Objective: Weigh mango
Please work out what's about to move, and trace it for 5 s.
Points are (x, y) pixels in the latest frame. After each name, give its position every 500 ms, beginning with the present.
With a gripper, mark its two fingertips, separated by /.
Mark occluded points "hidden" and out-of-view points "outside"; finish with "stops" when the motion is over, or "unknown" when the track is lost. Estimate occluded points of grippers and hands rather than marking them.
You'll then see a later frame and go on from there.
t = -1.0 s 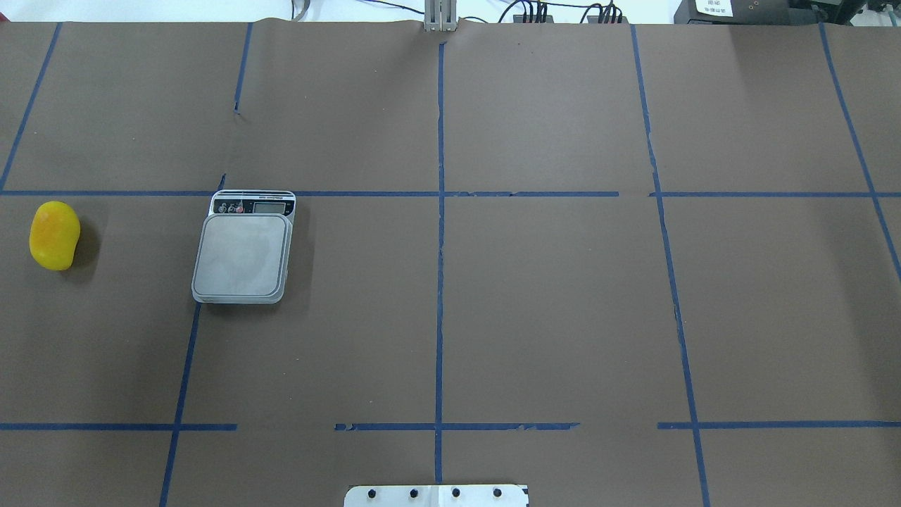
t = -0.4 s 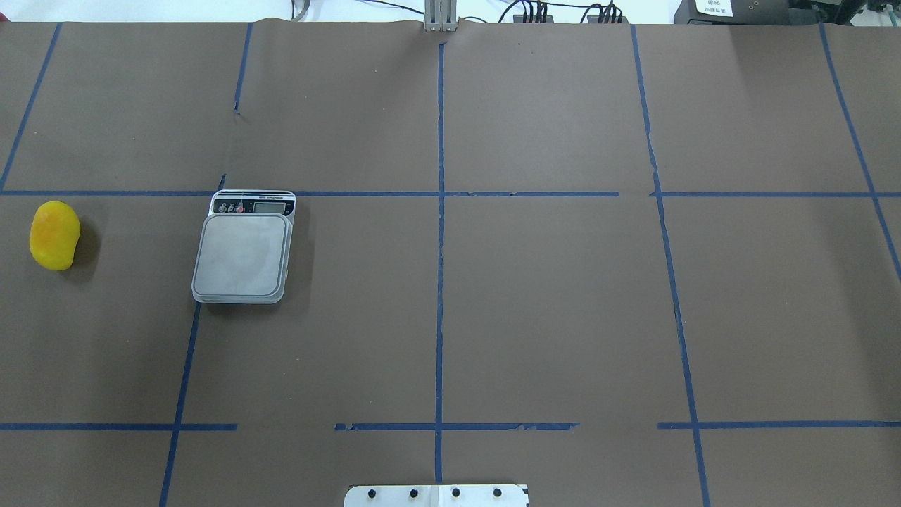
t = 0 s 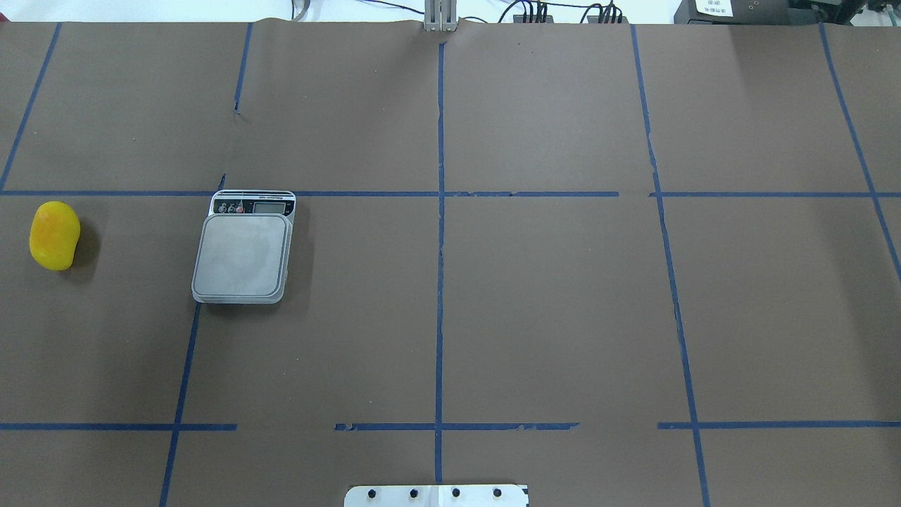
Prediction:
yellow mango: (55, 235) (55, 235) (55, 235) (55, 235) (55, 235) (71, 222) (132, 216) (218, 241) (233, 257) stops
robot's left gripper: outside outside outside/(3, 200) outside/(43, 219) (22, 238)/(74, 238) (51, 244)/(87, 245) (106, 206)/(143, 206) (208, 260)/(244, 258) (224, 270)/(259, 269) (206, 246)/(259, 243) (67, 150)/(127, 152)

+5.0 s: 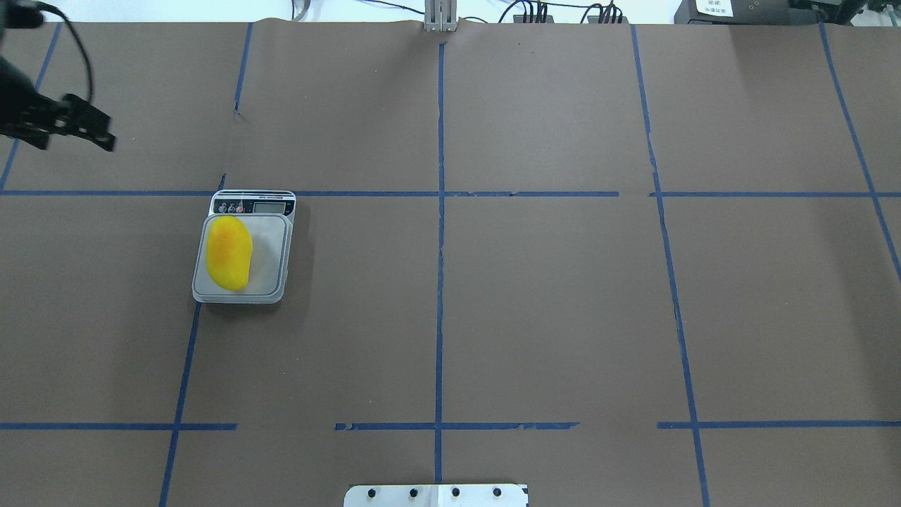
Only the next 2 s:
robot's left gripper: (44, 144)/(105, 147) outside outside stops

